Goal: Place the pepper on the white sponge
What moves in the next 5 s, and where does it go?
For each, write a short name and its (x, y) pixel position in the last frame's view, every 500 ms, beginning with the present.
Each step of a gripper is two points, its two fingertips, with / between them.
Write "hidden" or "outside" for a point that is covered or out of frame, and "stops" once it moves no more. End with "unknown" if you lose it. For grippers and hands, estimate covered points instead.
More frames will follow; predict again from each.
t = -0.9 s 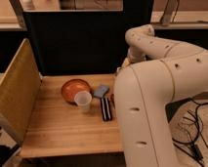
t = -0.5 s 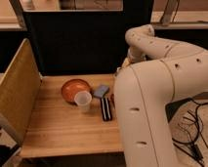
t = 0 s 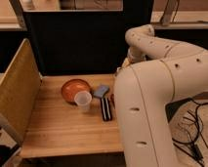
robot gripper: (121, 77)/(138, 80) (121, 77)/(138, 80) (121, 79)/(138, 82) (121, 81)/(138, 84) (119, 86)/(136, 89) (116, 93)/(132, 96) (115, 95)/(131, 98) (113, 96)/(129, 99) (108, 99)/(125, 102) (106, 102)/(122, 104) (108, 103)/(125, 105)

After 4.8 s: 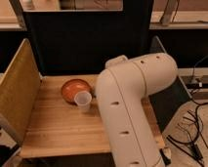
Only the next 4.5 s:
robot gripper: (108, 102)/(125, 104) (108, 104)/(124, 106) (108, 106)/(124, 107) (111, 106)/(119, 107) (112, 100)/(118, 101) (107, 95)/(112, 96) (99, 93)/(105, 93) (99, 91)/(105, 91) (96, 90)/(109, 91) (94, 90)/(111, 92)

